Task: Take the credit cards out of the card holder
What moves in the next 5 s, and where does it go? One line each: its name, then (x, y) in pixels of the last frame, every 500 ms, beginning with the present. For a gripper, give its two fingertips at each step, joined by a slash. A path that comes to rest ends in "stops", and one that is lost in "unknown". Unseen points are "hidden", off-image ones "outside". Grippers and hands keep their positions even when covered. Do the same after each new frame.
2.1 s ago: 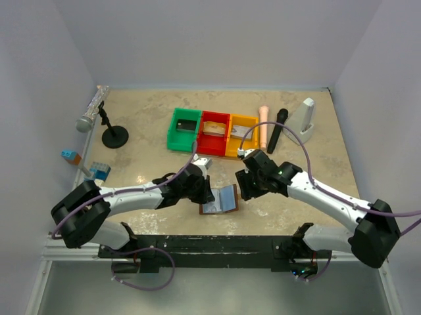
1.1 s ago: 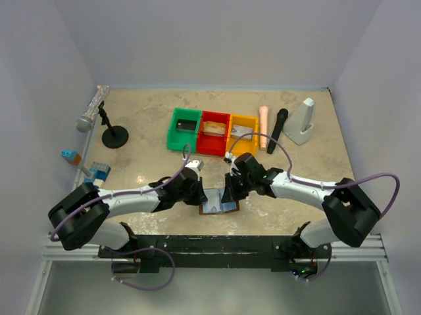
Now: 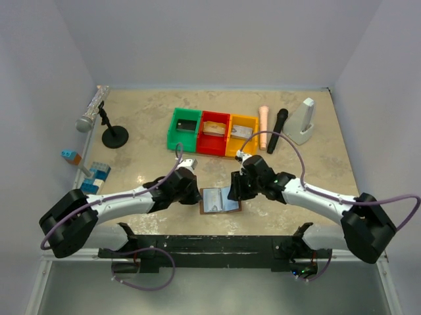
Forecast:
robot's right gripper: (228, 197)/(235, 196) (217, 193)/(230, 190) (214, 199)/(221, 198) (215, 201)/(221, 201) (216, 201)/(221, 201) (216, 200)/(221, 200) (216, 200)/(220, 201) (216, 198)/(219, 199) stops

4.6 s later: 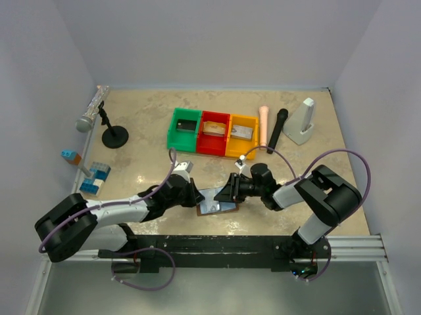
silver credit card: (210, 201) (211, 200) (211, 199) (212, 199) (214, 198) (215, 198) (217, 198) (218, 197) (220, 196) (222, 196) (226, 192)
robot's right gripper: (214, 198)/(217, 199) (213, 197)/(216, 199) (213, 198)/(216, 199) (214, 197)/(216, 198) (213, 194)/(216, 196) (214, 196)/(217, 197) (216, 196)/(218, 197) (218, 195)/(220, 196) (220, 195)/(222, 196) (222, 195)/(222, 195) (228, 194)/(228, 194)

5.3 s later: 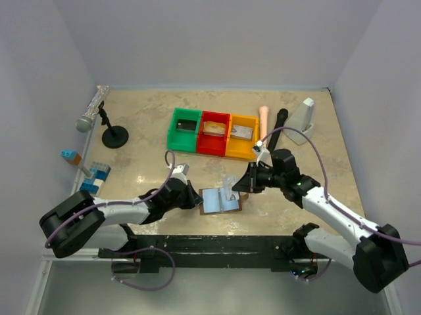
silver credit card: (231, 188) (237, 190) (229, 209) (228, 211) (228, 212) (224, 201) (216, 171) (211, 159) (211, 158) (212, 157) (222, 154)
robot's left gripper: (202, 199)/(202, 199) (198, 183)/(204, 184) (211, 189)/(214, 193) (215, 194)/(217, 199) (218, 203)/(219, 206) (219, 203)/(219, 203) (206, 172)/(206, 172) (201, 159)/(201, 159) (202, 159)/(202, 159) (203, 159)/(203, 159) (197, 161)/(198, 160)
robot's right gripper: (233, 188)/(233, 188) (240, 190)/(240, 190) (232, 209)/(232, 209) (230, 211)/(230, 211) (229, 211)/(229, 211) (229, 211)/(232, 206) (231, 186)/(239, 180) (222, 171)/(227, 169) (220, 167)/(223, 166) (220, 165)/(220, 165) (227, 162)/(227, 162)

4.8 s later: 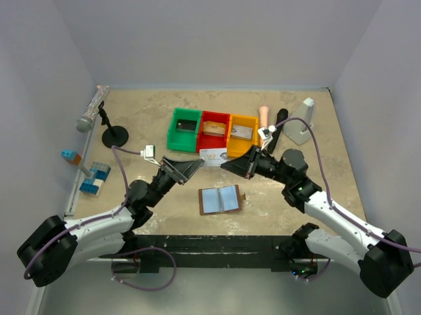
silver credit card: (213, 157) (240, 148) (245, 138) (245, 133) (242, 132) (241, 130) (241, 129) (241, 129) stops
robot's left gripper: (202, 161)/(203, 160) (174, 158)/(176, 156) (173, 169)/(179, 166) (173, 171)/(180, 169) (175, 174)/(182, 172) (175, 175)/(183, 172) (175, 175)/(183, 172) stops
robot's right gripper: (222, 165)/(222, 165) (246, 156)/(246, 156) (252, 144)/(252, 144) (248, 141)/(248, 141) (246, 136)/(246, 136) (245, 133)/(245, 133) (245, 133)/(245, 133) (245, 131)/(247, 132) (244, 131)/(249, 135) (245, 131)/(251, 135) (248, 129)/(250, 130)

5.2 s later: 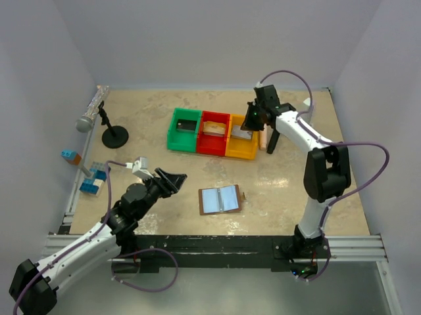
robot's left gripper: (177, 177)/(185, 175) (177, 176)/(185, 173) (176, 176)/(185, 173) (177, 176)/(185, 173) (177, 176)/(186, 173) (177, 176)/(186, 173) (171, 183)/(185, 176) (185, 199)/(199, 195) (187, 199)/(202, 197) (200, 198)/(211, 199) (210, 198)/(221, 199)
robot's right gripper: (243, 128)/(243, 128) (244, 143)/(244, 143) (244, 138)/(244, 138) (251, 141)/(251, 141) (249, 137)/(249, 137) (251, 140)/(252, 140) (235, 158)/(247, 156) (236, 195)/(247, 192) (243, 197)/(243, 197) (239, 194)/(240, 194) (235, 196)/(236, 196)

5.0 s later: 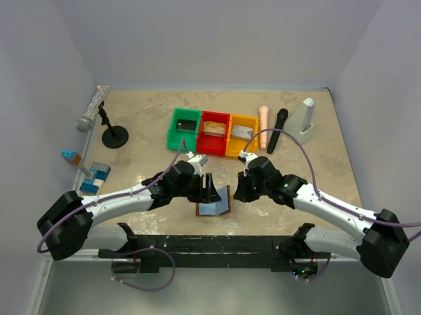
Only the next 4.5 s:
robot's left gripper: (209, 198)/(221, 199) (211, 198)/(225, 200) (210, 198)/(224, 200) (213, 199)/(226, 202) (209, 197)/(219, 198) (197, 194)/(210, 196) (203, 196)/(217, 200) (207, 196)/(222, 199) (208, 198)/(221, 201) (208, 193)/(223, 196)

